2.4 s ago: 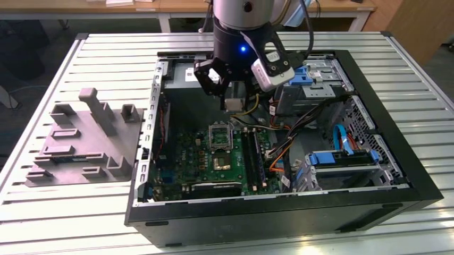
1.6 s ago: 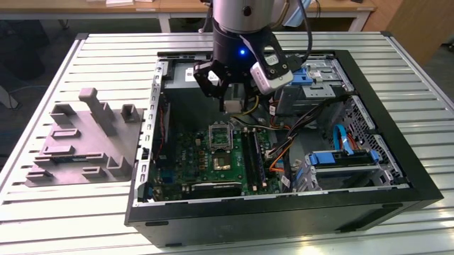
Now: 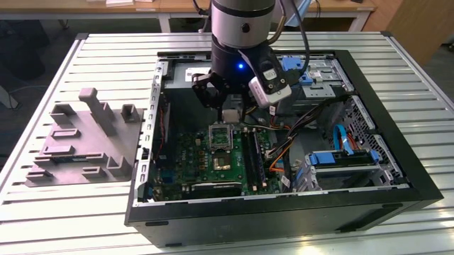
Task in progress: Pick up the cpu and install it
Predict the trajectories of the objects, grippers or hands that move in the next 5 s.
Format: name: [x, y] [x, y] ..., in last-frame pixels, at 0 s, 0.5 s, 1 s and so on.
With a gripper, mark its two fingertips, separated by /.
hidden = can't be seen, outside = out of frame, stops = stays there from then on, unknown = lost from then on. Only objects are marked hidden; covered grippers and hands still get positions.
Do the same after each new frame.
square silver CPU: [231, 116] [231, 116] [231, 116] [231, 118] [231, 119] [229, 124] [228, 130] [227, 131] [226, 133] [226, 135] [225, 139]
gripper: [242, 119]/[223, 120] [242, 119]/[223, 120] [242, 119]/[223, 120] [242, 119]/[223, 120] [242, 122]/[223, 123] [242, 129]/[223, 130] [240, 132]/[221, 133] [238, 134]/[220, 135] [237, 136]/[219, 137] [237, 138]/[219, 139] [237, 142]/[219, 143]

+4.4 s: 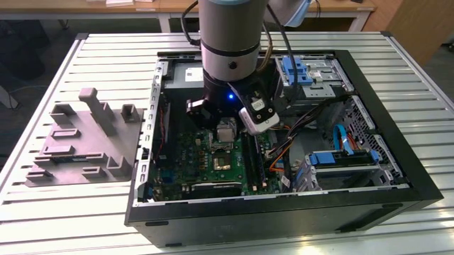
square silver CPU: [226, 135] [225, 138] [225, 142] [225, 144] [225, 147] [224, 149] [223, 152] [222, 154] [222, 156] stops
gripper: [237, 137]/[219, 138] [237, 141]/[219, 142] [237, 144]/[219, 145] [236, 147]/[219, 147] [236, 149]/[218, 150] [235, 152]/[218, 153] [235, 155]/[218, 156] [234, 157]/[217, 158] stops

